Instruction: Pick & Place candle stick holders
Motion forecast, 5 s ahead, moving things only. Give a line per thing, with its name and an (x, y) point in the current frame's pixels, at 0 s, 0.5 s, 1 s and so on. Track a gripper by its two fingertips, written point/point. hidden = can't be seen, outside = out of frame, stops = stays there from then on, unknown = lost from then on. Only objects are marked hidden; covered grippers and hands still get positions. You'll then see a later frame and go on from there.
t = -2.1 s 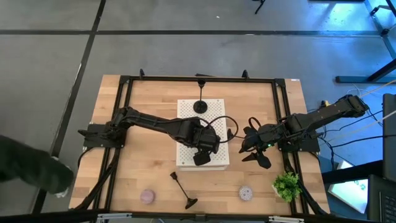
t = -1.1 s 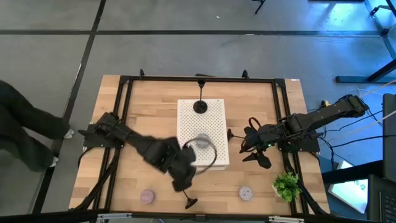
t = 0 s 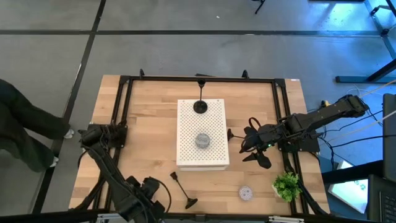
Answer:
pink round candle: hidden hidden hidden (147, 196) hidden hidden hidden hidden hidden (160, 182) (160, 182)
robot's left gripper: (142, 191)/(154, 204) (143, 187)/(156, 201) (141, 188)/(153, 202) (139, 189)/(151, 200) (143, 187)/(154, 199) (144, 190)/(155, 202) (145, 191)/(156, 204) (144, 191)/(155, 203) (145, 194)/(152, 203) (148, 192)/(153, 197) (154, 186)/(156, 189)

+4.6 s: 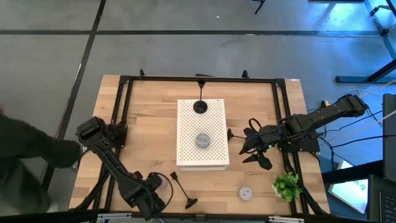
robot's left gripper: (149, 192)/(153, 197) (154, 186)/(156, 189) (154, 185)/(156, 188) (154, 176)/(159, 183) (160, 173)/(167, 183) (158, 174)/(167, 187) (159, 177)/(168, 191) (159, 177)/(168, 191) (156, 176)/(166, 189) stops

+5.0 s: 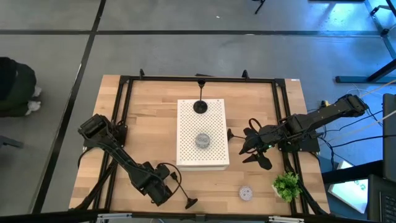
robot's left gripper: (156, 177)/(164, 189) (157, 177)/(164, 187) (155, 178)/(162, 188) (157, 177)/(164, 188) (177, 151)/(183, 164) (184, 147)/(189, 159) (184, 148)/(189, 161) (183, 148)/(189, 162) (183, 148)/(189, 163) (181, 145)/(189, 161) (175, 151)/(183, 169)

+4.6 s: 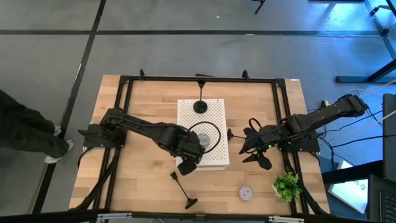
robot's left gripper: (179, 145)/(187, 162) (173, 155)/(180, 174) (161, 166)/(173, 182) (171, 142)/(183, 157) (184, 149)/(190, 163) (158, 159)/(163, 172) (148, 133)/(152, 141) (159, 154)/(160, 157) (179, 154)/(179, 154) (154, 134)/(154, 134) (151, 142)/(151, 143)
robot's right gripper: (243, 162)/(240, 154) (243, 162)/(240, 154) (244, 162)/(241, 154) (239, 154)/(237, 147) (236, 146)/(234, 138) (239, 145)/(237, 138) (240, 137)/(241, 130) (238, 137)/(239, 130) (239, 140)/(239, 133) (239, 134)/(241, 127) (240, 144)/(241, 137)

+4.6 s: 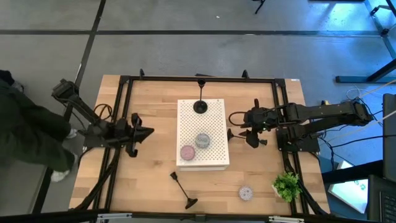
robot's left gripper: (154, 130)/(154, 130) (152, 140)/(152, 140) (145, 133)/(145, 134) (151, 127)/(151, 127) stops
robot's right gripper: (239, 134)/(241, 128) (240, 144)/(240, 137) (242, 139)/(243, 131) (243, 136)/(245, 129) (241, 137)/(245, 131) (245, 137)/(249, 132) (249, 139)/(252, 132) (246, 140)/(248, 134) stops

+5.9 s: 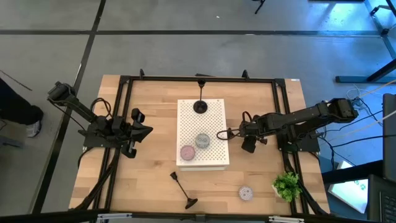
black candlestick holder: (246, 137) (246, 136) (248, 138) (249, 141) (250, 138) (251, 125) (250, 117) (242, 128) (234, 144) (226, 161) (218, 178)
robot's left gripper: (152, 129)/(152, 129) (152, 129)/(152, 129) (152, 129)/(152, 129) (152, 129)/(152, 129) (152, 129)/(152, 129) (152, 129)/(152, 129) (152, 129)/(152, 129) (152, 129)/(152, 129) (151, 131)/(151, 131) (151, 132)/(151, 132) (160, 141)/(160, 141)
robot's right gripper: (246, 139)/(248, 134) (247, 141)/(249, 137) (248, 141)/(249, 140) (250, 144)/(250, 143) (254, 141)/(254, 141) (256, 125)/(256, 125) (249, 114)/(249, 113) (244, 109)/(244, 109) (221, 156)/(221, 156) (211, 186)/(211, 185) (213, 173)/(213, 173)

